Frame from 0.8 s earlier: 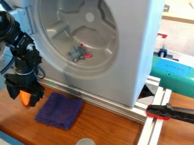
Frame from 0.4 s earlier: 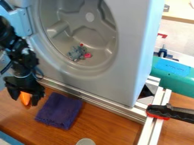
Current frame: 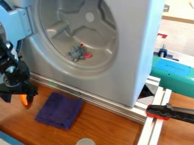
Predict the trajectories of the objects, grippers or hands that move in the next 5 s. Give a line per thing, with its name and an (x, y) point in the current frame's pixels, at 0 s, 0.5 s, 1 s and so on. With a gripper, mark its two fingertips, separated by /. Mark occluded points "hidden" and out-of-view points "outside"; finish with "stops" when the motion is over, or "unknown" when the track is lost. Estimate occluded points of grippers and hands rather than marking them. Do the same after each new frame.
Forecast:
orange toy carrot: (25, 97) (25, 97) (25, 97) (24, 97) (26, 102) (43, 88) (60, 73) (74, 60) (78, 51) (82, 55) (85, 57)
gray and pink plush toy: (79, 53) (79, 53) (79, 53) (79, 53) (79, 53) (79, 53) (79, 53) (79, 53) (79, 53) (82, 49) (84, 46)
black robot gripper: (8, 102)/(29, 103) (8, 105)/(29, 103) (12, 107)/(32, 101) (16, 103)/(32, 99) (18, 107)/(34, 104) (37, 90)/(51, 91) (55, 73)/(67, 77) (70, 59)/(82, 65) (73, 50)/(85, 55) (77, 55)/(90, 60) (79, 58)/(92, 63)

